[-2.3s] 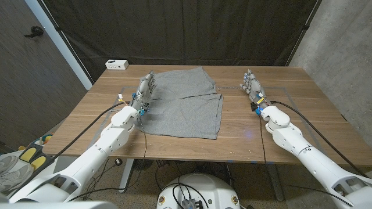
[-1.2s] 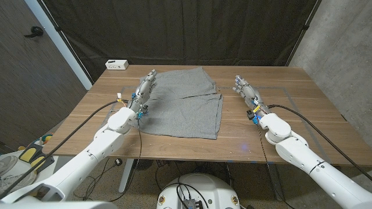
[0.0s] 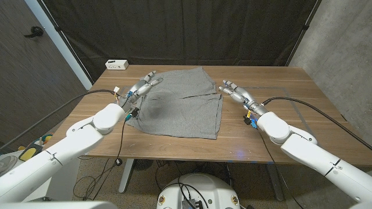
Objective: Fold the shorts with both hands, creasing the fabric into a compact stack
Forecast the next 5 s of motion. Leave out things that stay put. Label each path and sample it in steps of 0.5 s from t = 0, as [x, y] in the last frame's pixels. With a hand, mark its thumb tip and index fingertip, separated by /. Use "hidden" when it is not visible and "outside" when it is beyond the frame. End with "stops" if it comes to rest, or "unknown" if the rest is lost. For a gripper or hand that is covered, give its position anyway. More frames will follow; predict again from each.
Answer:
left robot hand: [162, 79]/[155, 71] [163, 84]/[156, 76] [163, 90]/[157, 80] [162, 96]/[156, 86] [160, 102]/[154, 91] [155, 107]/[151, 95] [146, 111]/[147, 96] [140, 114]/[145, 96] [137, 117]/[144, 96] [136, 118]/[143, 95] [135, 119]/[143, 95]
right robot hand: [219, 88]/[223, 81] [214, 94]/[218, 85] [211, 99]/[214, 88] [207, 105]/[211, 94] [204, 110]/[207, 99] [201, 116]/[204, 103] [199, 122]/[201, 107] [199, 127]/[199, 112] [199, 131]/[199, 116] [201, 134]/[200, 119] [203, 137]/[201, 122]

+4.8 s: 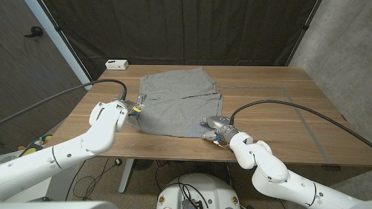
left robot hand: [135, 118]/[143, 95] [134, 119]/[143, 95] [133, 121]/[142, 96] [131, 121]/[140, 99] [131, 117]/[140, 97] [132, 115]/[141, 98] [133, 115]/[140, 99] [133, 115]/[137, 102] [135, 114]/[133, 102] [134, 109]/[130, 97] [130, 104]/[125, 93]
right robot hand: [202, 136]/[201, 122] [204, 137]/[202, 123] [204, 136]/[203, 124] [206, 132]/[205, 125] [206, 131]/[205, 124] [206, 129]/[205, 123] [205, 128]/[205, 122] [205, 127]/[204, 121] [206, 124]/[206, 118] [209, 119]/[210, 113] [213, 114]/[213, 107]

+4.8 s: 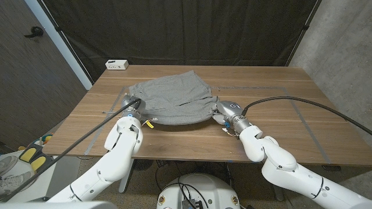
grey shorts: [172, 101] [171, 100] [170, 100] [170, 102] [168, 102] [165, 102] [162, 101] [160, 100] [159, 98] stops
left robot hand: [133, 105]/[127, 94] [127, 103]/[120, 91] [121, 101]/[112, 90] [116, 103]/[106, 92] [109, 104]/[97, 93] [103, 104]/[89, 93] [100, 101]/[84, 90] [105, 91]/[91, 79] [109, 83]/[96, 71] stops
right robot hand: [212, 116]/[213, 109] [214, 111]/[214, 105] [212, 105]/[212, 99] [208, 99]/[206, 93] [202, 92]/[200, 87] [197, 86]/[195, 81] [194, 82]/[192, 77] [193, 79]/[190, 75] [190, 76]/[187, 72] [187, 74]/[184, 71] [184, 74]/[181, 71]

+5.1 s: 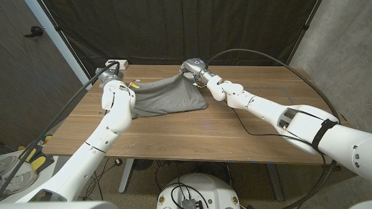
left robot hand: [109, 81]/[97, 69] [101, 86]/[96, 69] [101, 87]/[96, 71] [101, 89]/[96, 74] [98, 89]/[95, 76] [104, 85]/[95, 70] [112, 83]/[104, 66] [129, 86]/[119, 69] [137, 85]/[124, 71] [141, 87]/[125, 75] [141, 92]/[123, 82]
right robot hand: [183, 74]/[180, 71] [181, 75]/[178, 71] [183, 77]/[180, 73] [184, 80]/[181, 76] [184, 82]/[182, 77] [185, 81]/[182, 75] [184, 78]/[181, 71] [182, 78]/[180, 72] [176, 80]/[175, 72] [175, 83]/[173, 75] [173, 87]/[172, 79]

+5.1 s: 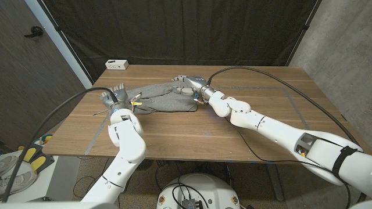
left robot hand: [141, 93]/[123, 84] [137, 97]/[119, 91] [134, 99]/[116, 95] [134, 99]/[113, 97] [133, 99]/[108, 98] [128, 101]/[104, 99] [122, 103]/[102, 99] [117, 105]/[105, 97] [115, 106]/[107, 96] [112, 106]/[108, 93] [110, 103]/[110, 90]
right robot hand: [172, 88]/[171, 80] [173, 94]/[171, 85] [171, 98]/[169, 90] [170, 100]/[169, 92] [170, 100]/[169, 93] [170, 101]/[169, 93] [170, 101]/[169, 94] [170, 102]/[168, 95] [169, 102]/[168, 95] [170, 102]/[169, 96] [170, 103]/[171, 97]

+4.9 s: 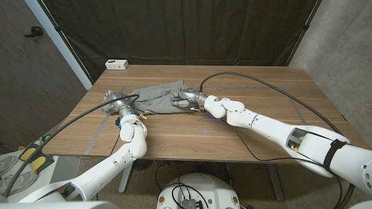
grey shorts: [151, 99] [151, 99] [151, 98] [153, 96] [156, 94] [160, 93] [165, 93] [169, 94] [171, 95] [174, 96] [175, 97]
left robot hand: [110, 104]/[109, 91] [110, 98]/[113, 85] [114, 90]/[118, 77] [119, 82]/[125, 69] [127, 76]/[138, 64] [138, 73]/[151, 62] [151, 70]/[166, 60] [165, 71]/[180, 60] [177, 73]/[193, 63] [185, 77]/[200, 67] [187, 80]/[202, 69]
right robot hand: [170, 103]/[170, 97] [171, 105]/[172, 99] [171, 106]/[172, 102] [170, 107]/[171, 103] [170, 109]/[170, 104] stops

